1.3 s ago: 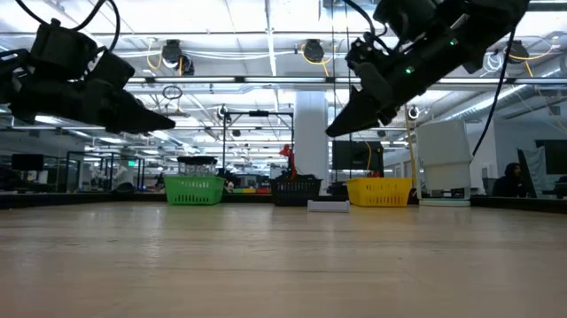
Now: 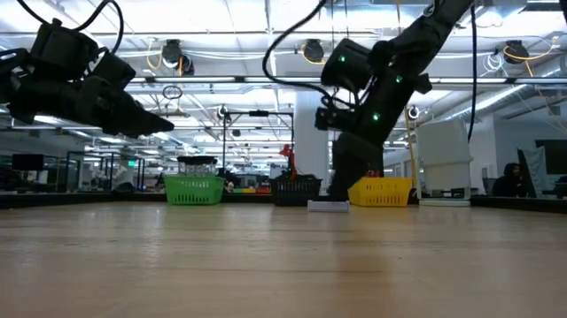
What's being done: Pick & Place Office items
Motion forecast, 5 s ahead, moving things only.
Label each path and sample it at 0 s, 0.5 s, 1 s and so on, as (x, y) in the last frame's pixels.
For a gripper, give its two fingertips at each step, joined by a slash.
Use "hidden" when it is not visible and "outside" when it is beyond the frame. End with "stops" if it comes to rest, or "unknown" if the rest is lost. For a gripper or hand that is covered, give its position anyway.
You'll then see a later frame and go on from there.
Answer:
small flat white box: (328, 206) (319, 185) (309, 164) (301, 150) (297, 173) hidden hidden hidden hidden hidden hidden
robot's left gripper: (174, 125)/(173, 124) (174, 126)/(173, 126) (174, 128)/(173, 127) (174, 128)/(173, 127) (174, 128)/(173, 128) (174, 128)/(173, 128) (174, 129)/(173, 128) (176, 125)/(175, 125) (166, 118)/(165, 118) (152, 101)/(151, 101) (150, 89)/(150, 88)
robot's right gripper: (327, 193)/(333, 189) (325, 209)/(329, 205) (324, 192)/(326, 191) (302, 150)/(309, 150) (294, 169)/(301, 170) (293, 176)/(302, 176) (295, 144)/(303, 146) (348, 107)/(348, 107) (400, 88)/(400, 88) (430, 76)/(430, 76) (427, 99)/(427, 99)

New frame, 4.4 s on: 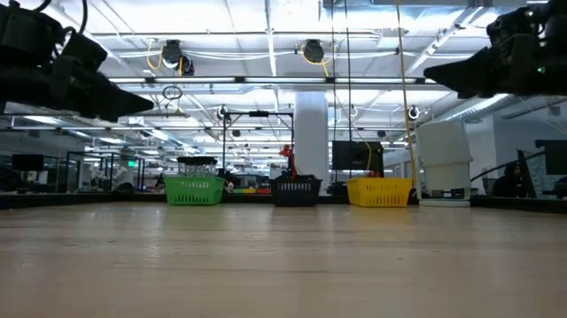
robot's left gripper: (155, 106)/(154, 105) (150, 88)/(149, 87) (150, 89)/(150, 88) (150, 89)/(150, 88) (150, 89)/(150, 88) (150, 89)/(150, 88) (151, 84)/(150, 83) stops
robot's right gripper: (425, 78)/(425, 78) (428, 88)/(428, 88) (427, 105)/(427, 106) stops

